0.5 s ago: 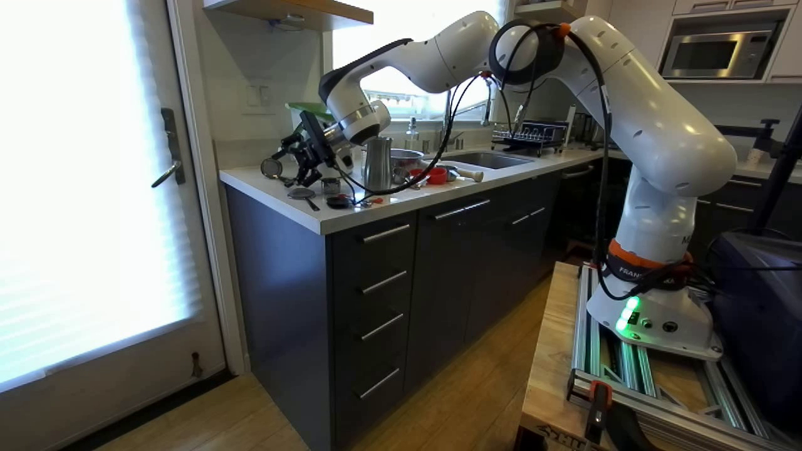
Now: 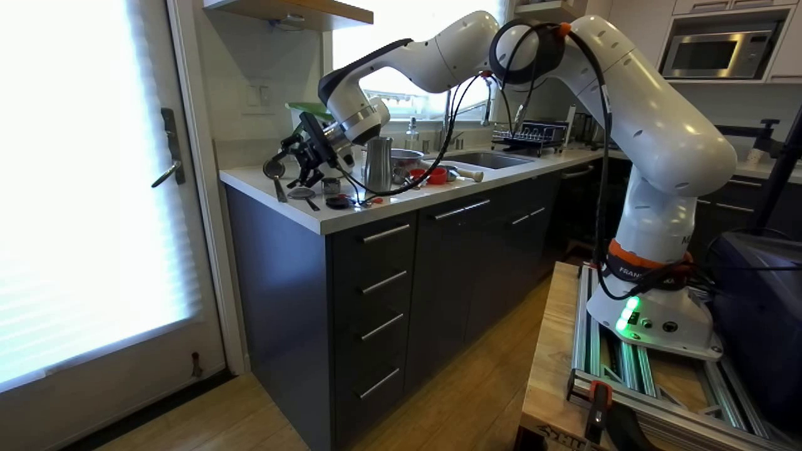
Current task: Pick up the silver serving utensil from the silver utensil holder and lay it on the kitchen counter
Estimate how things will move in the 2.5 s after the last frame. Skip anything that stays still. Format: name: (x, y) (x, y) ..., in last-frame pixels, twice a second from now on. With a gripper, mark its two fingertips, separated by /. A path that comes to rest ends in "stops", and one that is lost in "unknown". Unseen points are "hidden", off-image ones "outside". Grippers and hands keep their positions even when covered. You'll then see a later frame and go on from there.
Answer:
gripper: (289, 187)/(275, 162) (288, 179)/(274, 153) (271, 151)/(260, 125) (271, 114)/(263, 97) (326, 111)/(312, 103) (369, 107)/(348, 103)

